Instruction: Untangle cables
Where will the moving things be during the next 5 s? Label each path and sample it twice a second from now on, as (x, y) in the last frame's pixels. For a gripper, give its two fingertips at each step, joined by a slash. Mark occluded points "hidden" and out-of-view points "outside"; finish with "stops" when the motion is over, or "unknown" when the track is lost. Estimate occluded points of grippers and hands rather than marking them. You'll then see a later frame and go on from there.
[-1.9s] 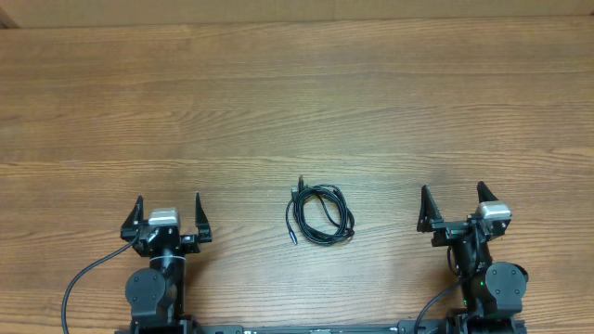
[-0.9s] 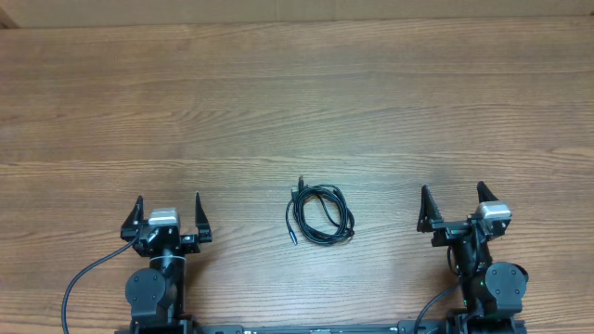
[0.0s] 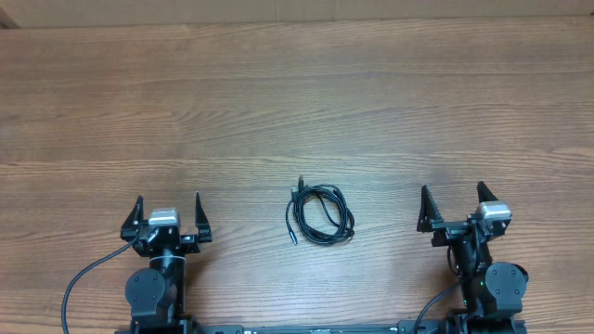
robot's left gripper: (144, 198)/(196, 195) (144, 198)/(196, 195) (144, 198)/(196, 195) (144, 198)/(196, 195) (144, 198)/(196, 195) (144, 198)/(196, 195) (141, 198)/(193, 194) (136, 187)/(185, 181) (129, 180)/(182, 182) (145, 179)/(203, 196) (139, 145)/(201, 161)
robot's right gripper: (425, 189)/(475, 183) (425, 189)/(475, 183) (425, 189)/(475, 183) (425, 189)/(475, 183) (425, 189)/(475, 183) (425, 189)/(475, 183) (425, 189)/(475, 183) (425, 189)/(475, 183) (428, 187)/(479, 182) (440, 187)/(501, 173) (463, 185)/(534, 170)

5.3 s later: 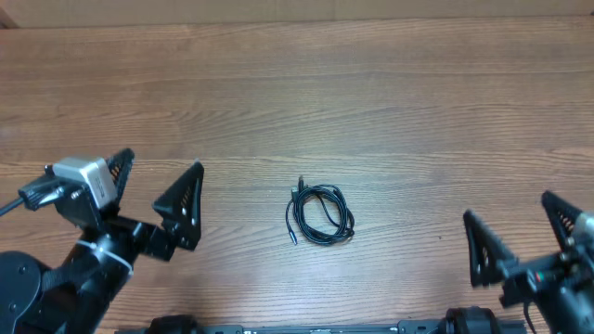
robot's left gripper: (136, 153)/(199, 165) (145, 174)/(204, 182) (152, 165)/(204, 159) (182, 154)/(222, 136) (199, 152)/(235, 135) (203, 144)/(238, 130) (210, 142)/(243, 130) stops
robot's right gripper: (466, 216)/(537, 195) (455, 248)/(523, 214) (465, 228)/(536, 205) (423, 163)/(475, 149) (361, 165)/(389, 147) (344, 168)/(369, 142) (340, 177)/(363, 151) (321, 192)/(338, 167) (320, 191)/(337, 166) (329, 203)/(339, 190) (334, 197)/(334, 197)

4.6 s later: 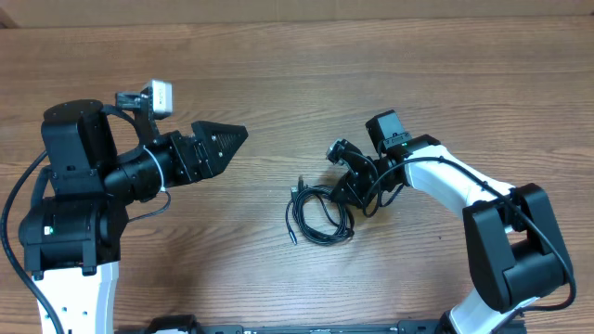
tangled black cable bundle: (321, 213) (320, 215) (324, 185) (322, 147) (319, 127) (319, 115) (314, 114) (299, 117) (294, 120) (298, 125) (296, 125)
robot's left gripper: (212, 142)/(244, 131) (212, 141)/(244, 130) (210, 140)/(243, 129) (200, 143)/(237, 134) (228, 149)/(266, 141) (256, 145)/(286, 139) (270, 127)/(293, 124) (275, 124)/(292, 123) (283, 123)/(284, 123) (286, 127)/(287, 127) (282, 132)/(283, 132)
robot's right gripper: (333, 198)/(335, 196) (332, 198)/(332, 198) (324, 173)/(324, 173) (316, 123)/(316, 123) (317, 84)/(317, 84) (316, 78)/(316, 78) (315, 74)/(315, 74) (294, 77)/(294, 77) (286, 79)/(286, 79) (303, 83)/(318, 70) (295, 105)/(320, 76)

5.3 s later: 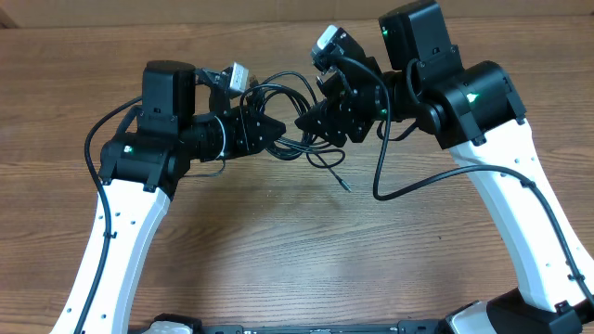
tangled black cable bundle: (291, 123) (298, 122) (304, 116) (314, 118) (309, 148) (302, 172) (299, 165) (297, 159) (314, 141) (369, 98) (376, 91)
robot's left gripper: (282, 128)/(283, 128) (291, 129)/(292, 129) (294, 130)/(295, 130) (301, 133)/(302, 132) (301, 151)/(303, 151) (298, 156)/(301, 158) (295, 149)/(298, 150) (294, 138)/(297, 139) (293, 134)/(297, 136) (293, 134)/(298, 136) (279, 144)/(293, 146)
robot's right gripper: (301, 125)/(320, 94) (306, 103)/(308, 99) (317, 74)/(317, 74) (338, 75)/(338, 75) (448, 47)/(448, 47) (386, 75)/(410, 61) (356, 114)/(366, 93) (323, 134)/(326, 118) (329, 113)/(329, 113) (363, 75)/(363, 75) (353, 89)/(391, 61)

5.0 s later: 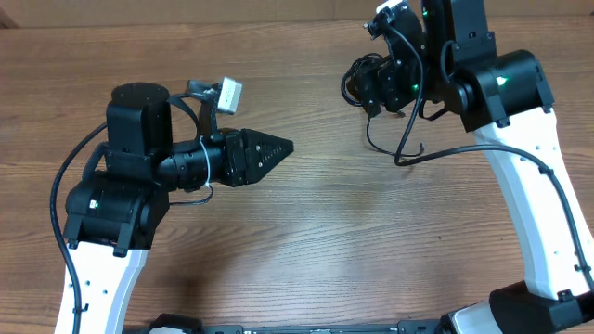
tangled black cable bundle: (376, 91) (376, 91) (376, 91) (376, 91) (374, 92) (355, 82) (329, 80) (319, 113) (319, 137) (316, 137) (308, 133)
robot's left gripper: (276, 144)/(291, 145) (245, 138)/(279, 135) (238, 137)/(277, 133) (237, 142)/(277, 137) (238, 142)/(277, 136) (239, 143)/(278, 137) (238, 143)/(279, 137) (240, 151)/(281, 143) (244, 128)/(285, 126) (259, 108)/(293, 116) (267, 114)/(290, 121)
robot's right gripper: (352, 90)/(395, 60) (357, 83)/(395, 63) (349, 87)/(379, 75) (344, 86)/(367, 78) (352, 90)/(353, 90) (334, 74)/(334, 74) (331, 35)/(331, 35) (322, 69)/(322, 69) (320, 96)/(320, 96) (317, 101)/(317, 101) (308, 93)/(308, 93)

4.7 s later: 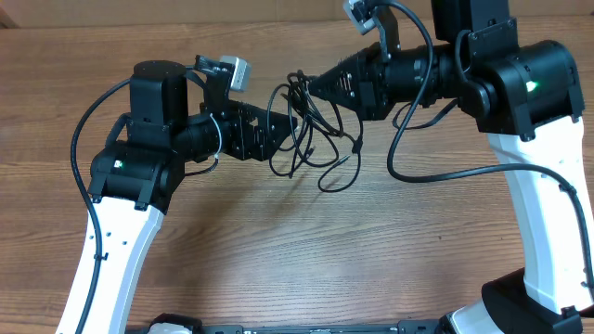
tangled black cable bundle: (314, 129) (305, 135) (296, 142) (301, 142) (305, 141) (321, 135) (347, 125) (355, 118) (352, 112) (325, 121) (296, 133)
robot's left gripper: (260, 112)/(295, 121) (272, 115)/(285, 119) (265, 112)/(294, 121) (263, 112)/(296, 123) (262, 118)/(297, 128) (262, 119)/(296, 130) (261, 130)/(295, 138) (261, 132)/(295, 140) (260, 132)/(296, 140) (261, 133)/(295, 138) (264, 134)/(286, 135)
robot's right gripper: (314, 91)/(314, 91) (302, 98)/(302, 98) (297, 109)/(297, 109) (299, 105)/(299, 105) (320, 87)/(320, 87) (345, 77)/(345, 77) (370, 68)/(370, 68) (446, 42)/(446, 42) (387, 55)/(387, 55) (313, 75)/(313, 75) (276, 88)/(276, 88)

